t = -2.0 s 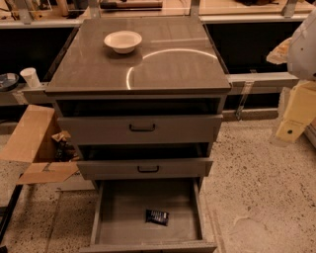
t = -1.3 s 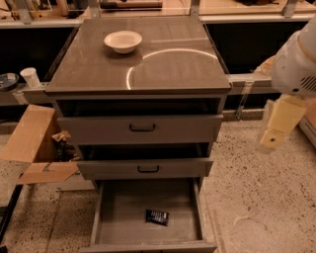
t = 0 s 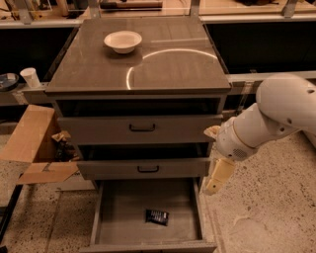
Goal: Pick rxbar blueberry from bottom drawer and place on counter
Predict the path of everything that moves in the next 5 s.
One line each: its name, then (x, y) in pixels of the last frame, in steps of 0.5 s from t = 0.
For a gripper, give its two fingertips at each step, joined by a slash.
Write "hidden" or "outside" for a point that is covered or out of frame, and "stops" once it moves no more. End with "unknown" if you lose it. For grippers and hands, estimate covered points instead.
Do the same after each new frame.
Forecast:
robot gripper with yellow fingers: (205, 131)/(208, 193) (196, 147)/(197, 205) (191, 165)/(192, 219) (187, 177)/(186, 228) (184, 184)/(183, 233) (176, 191)/(171, 235) (169, 198)/(163, 238) (166, 198)/(160, 236) (164, 197)/(159, 234) (164, 195)/(159, 233) (163, 194)/(160, 232)

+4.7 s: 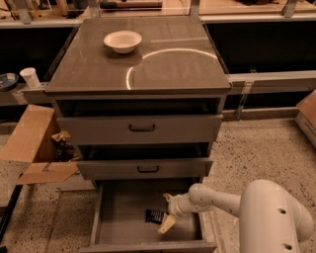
robot gripper with yellow fingers: (163, 195)/(159, 233) (162, 194)/(160, 231) (161, 194)/(160, 231) (160, 195)/(159, 232) (159, 197)/(156, 232) (157, 201)/(155, 226) (155, 206)/(154, 221) (154, 207)/(154, 220) (153, 207)/(154, 221) (152, 208)/(153, 223) (153, 206)/(155, 221)

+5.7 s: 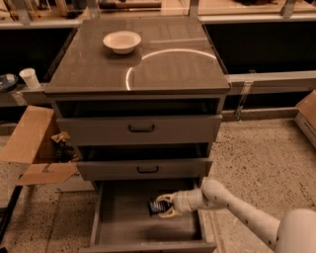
dark blue RXBAR snack bar: (160, 207) (158, 205) (159, 206) (168, 194) (176, 180) (178, 174) (180, 169) (185, 150) (187, 135) (188, 123) (186, 100)
robot gripper with yellow fingers: (157, 200)/(159, 215) (155, 198)/(160, 214) (156, 198)/(161, 214) (164, 186)/(168, 203) (172, 172)/(176, 190) (175, 165)/(178, 183) (177, 160)/(180, 179) (181, 140)/(184, 160) (183, 126)/(186, 146) (183, 114)/(186, 135) (181, 90)/(183, 112)

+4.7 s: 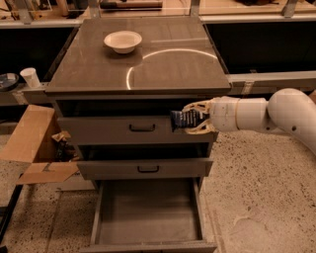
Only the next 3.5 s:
dark blue RXBAR snack bar: (188, 119) (186, 91) (185, 62) (179, 49) (170, 47) (164, 47) (162, 44) (160, 60)
robot gripper with yellow fingers: (183, 110)/(186, 131) (181, 80)/(183, 103) (182, 50)/(184, 76) (177, 38)/(178, 62) (167, 37)/(169, 60) (161, 36)/(162, 59) (159, 35)/(160, 57) (167, 24)/(164, 71)

